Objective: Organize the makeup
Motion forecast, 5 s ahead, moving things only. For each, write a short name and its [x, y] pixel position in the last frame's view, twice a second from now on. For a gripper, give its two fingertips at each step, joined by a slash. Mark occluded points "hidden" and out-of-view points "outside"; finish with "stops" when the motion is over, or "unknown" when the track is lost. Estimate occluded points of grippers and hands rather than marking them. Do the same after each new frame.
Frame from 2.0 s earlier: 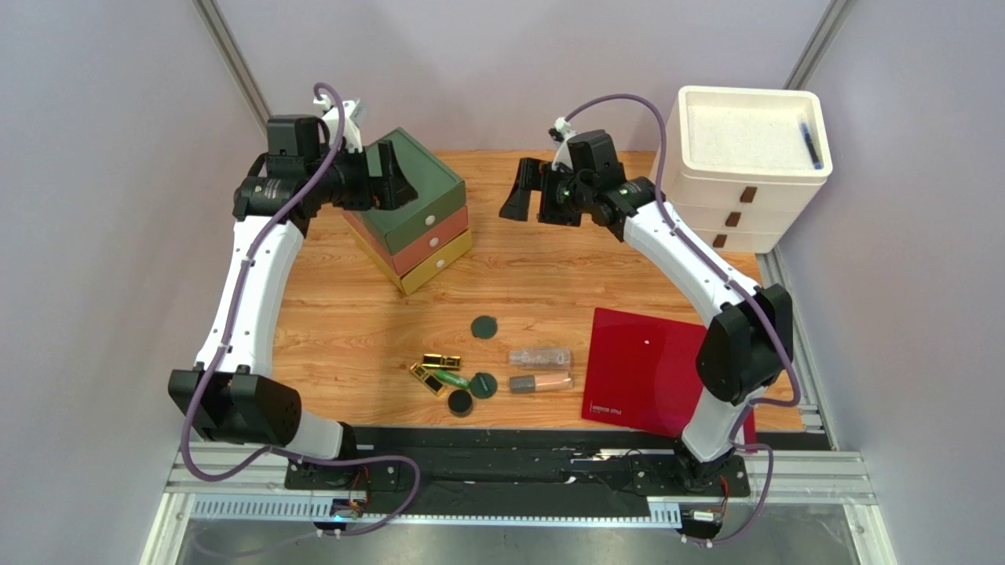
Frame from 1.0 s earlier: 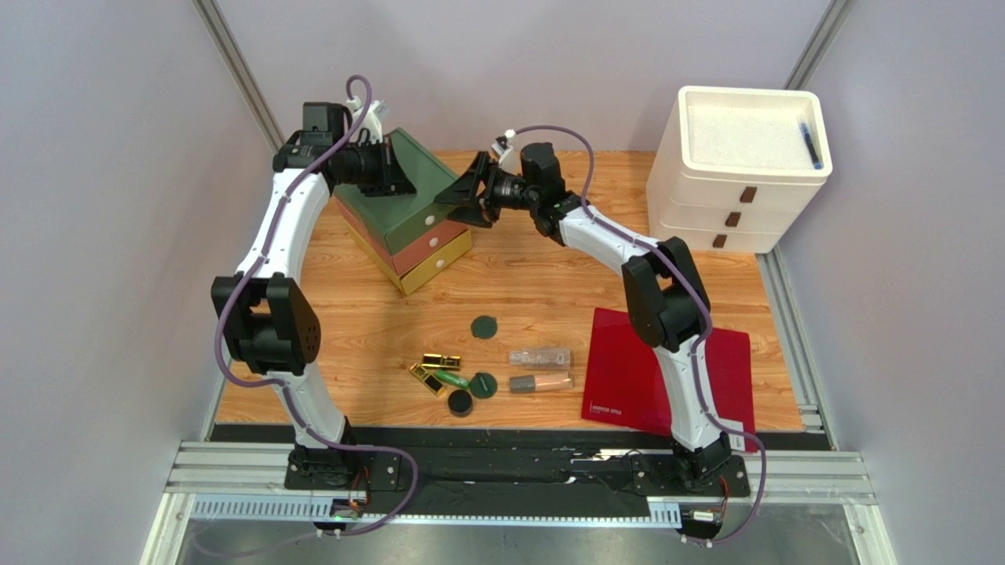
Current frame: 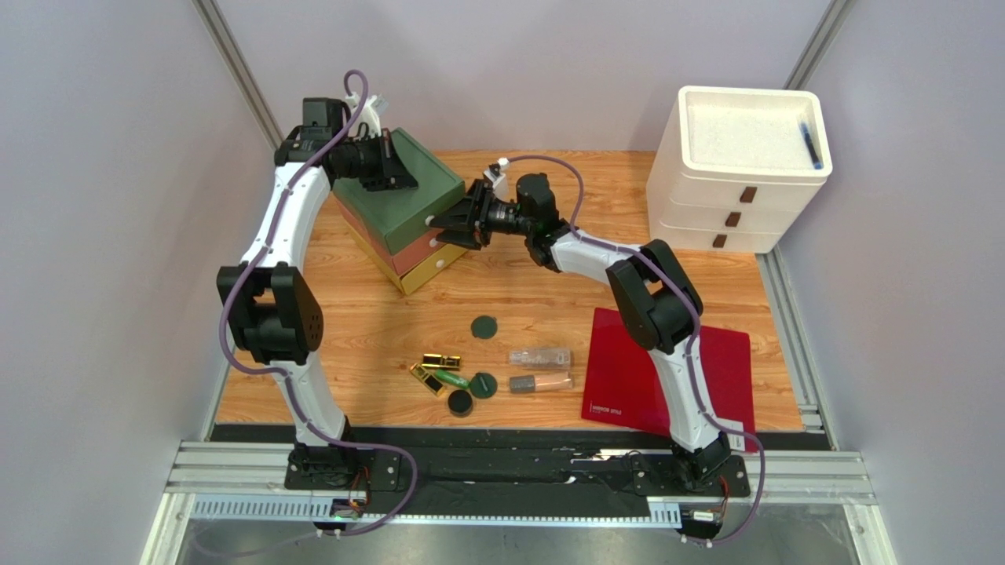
robot's right gripper: [431, 222]/[437, 235] [429, 213]/[434, 226] [427, 214]/[432, 226] [425, 217]/[427, 221] [428, 220]/[430, 224] [450, 254]/[450, 254] [448, 244]/[456, 256] [444, 204]/[459, 220] [454, 202]/[472, 217] [454, 198]/[471, 214] [452, 193]/[468, 209]

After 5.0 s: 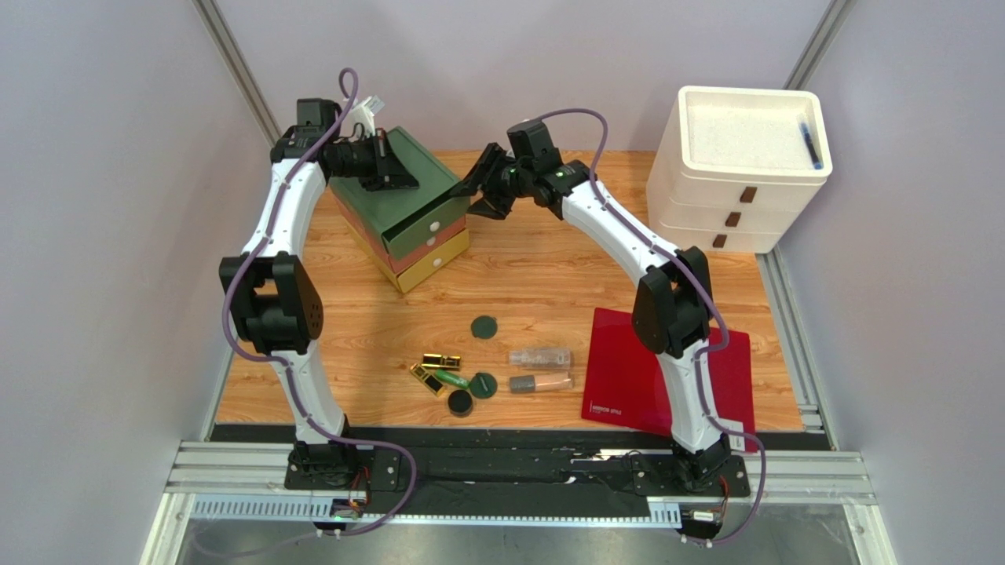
green drawer: [413, 206] [415, 207] [425, 219] [435, 230] stops
robot's right gripper: [452, 193]/[468, 209] [453, 198]/[467, 211] [467, 214]/[482, 223] [478, 225]/[503, 236] [483, 202]/[515, 208] [529, 313]/[563, 296] [529, 364]/[553, 334] [533, 369]/[553, 344] [552, 343]/[560, 333] [537, 267]/[550, 257] [473, 202]/[487, 193]

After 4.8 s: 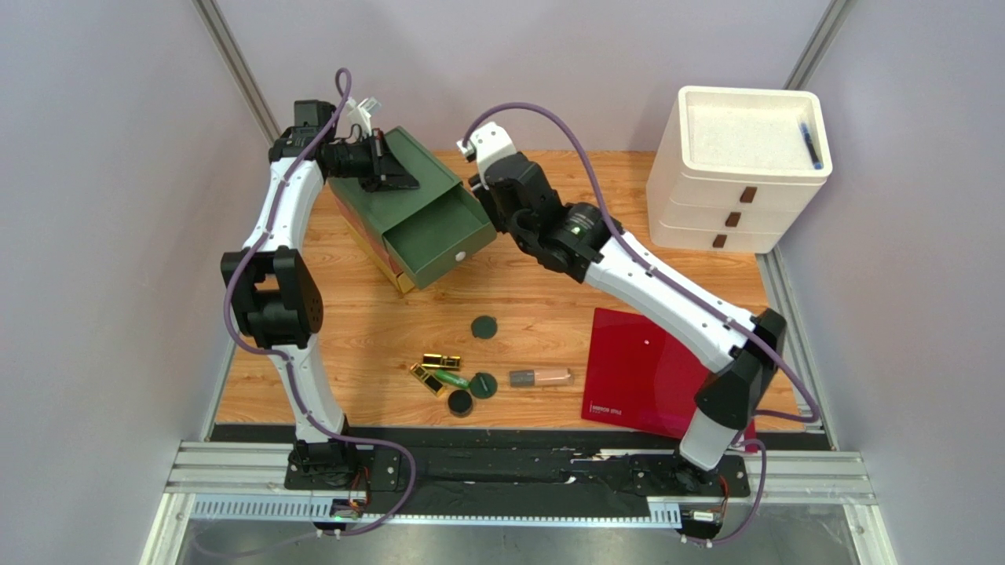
beige tube with grey cap: [542, 377] [542, 379] [542, 383] [542, 382] [542, 382] [542, 385] [542, 384] [543, 382] [534, 346] [502, 248] [462, 198]
robot's right gripper: [498, 201]/[513, 191] [453, 202]/[467, 192] [437, 195]/[451, 186] [416, 213]/[456, 189] [430, 209]/[472, 185] [515, 316]/[548, 279] [532, 394]/[552, 357] [540, 395]/[548, 379] [550, 369]/[556, 360] [485, 232]/[495, 225] [457, 194]/[465, 197]

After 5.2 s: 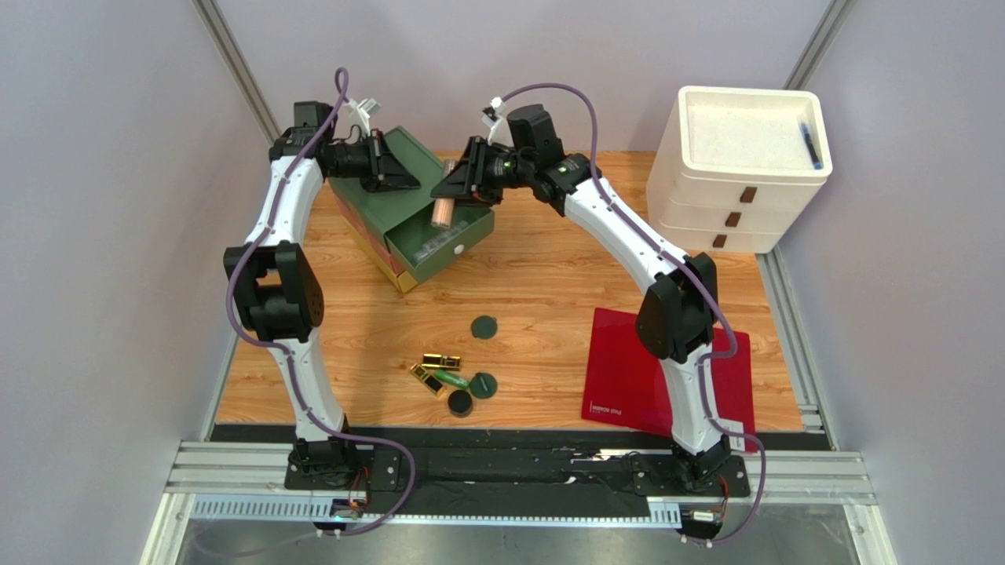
green drawer: [433, 226] [433, 226] [433, 226] [433, 226] [431, 223] [418, 211] [407, 199] stops
beige tube with grey cap: [446, 195] [434, 211] [436, 214] [449, 223] [446, 222] [437, 215] hidden hidden hidden hidden hidden
robot's left gripper: [421, 185]/[421, 185] [421, 185]/[421, 185] [421, 185]/[421, 185] [421, 185]/[421, 185] [421, 185]/[421, 185] [420, 185]/[420, 185] [417, 184]/[417, 184] [417, 183]/[417, 183] [414, 189]/[414, 189] [380, 162]/[383, 162] [387, 178]/[387, 178]
robot's right gripper: [439, 195]/[446, 198] [429, 195]/[449, 206] [443, 202]/[450, 204] [477, 232]/[477, 232] [467, 276]/[468, 276] [447, 241]/[448, 240] [431, 224]/[433, 224] [441, 238]/[450, 238] [450, 223]/[462, 225] [444, 243]/[458, 251] [437, 236]/[445, 250]

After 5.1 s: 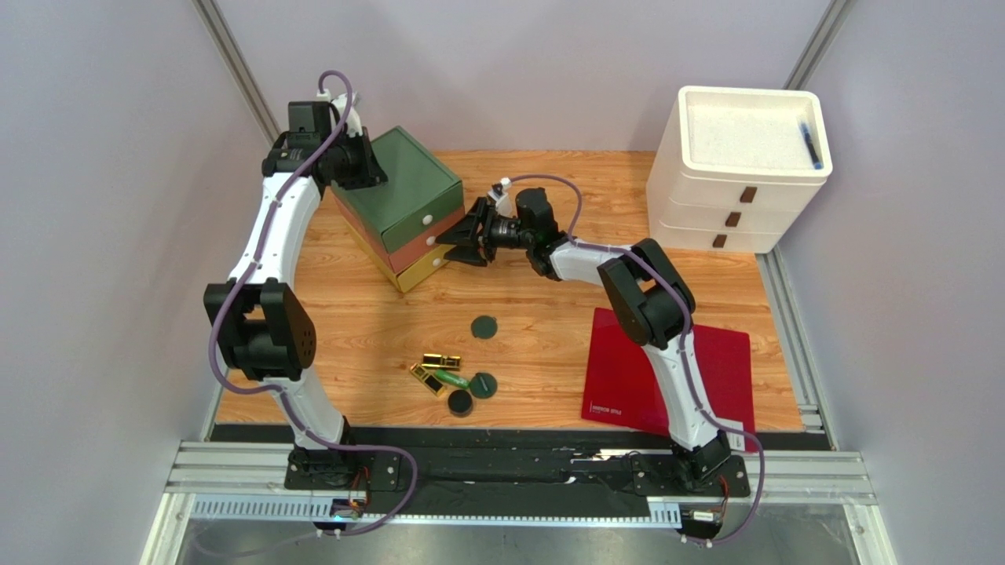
robot's right gripper: [437, 239]/[444, 253] [433, 236]/[439, 249] [430, 234]/[435, 246] [428, 233]/[430, 240] [429, 235]/[430, 239] [434, 244]/[436, 250] [430, 237]/[433, 247] [429, 233]/[432, 243] [424, 232]/[427, 241] [425, 237]/[426, 241] [435, 245]/[436, 249]

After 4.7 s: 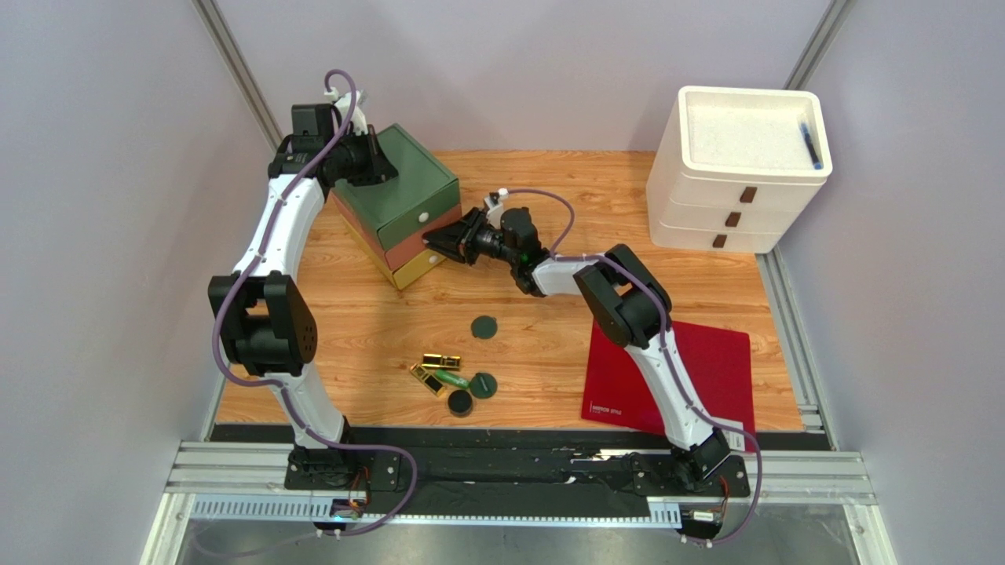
red drawer: [407, 220] [418, 231] [427, 240] stops
dark green round compact: [484, 326] [484, 326] [484, 326] [484, 326] [484, 326] [481, 328] [486, 333] [502, 336] stops
robot's right gripper: [427, 237]/[428, 241] [444, 254]/[445, 258] [455, 264]/[459, 273] [468, 257]/[484, 256] [483, 336]/[500, 324] [479, 331]/[496, 320] [487, 329]/[488, 328] [516, 330]/[516, 330] [515, 311]/[520, 308] [504, 347]/[513, 340] [502, 348]/[512, 340]

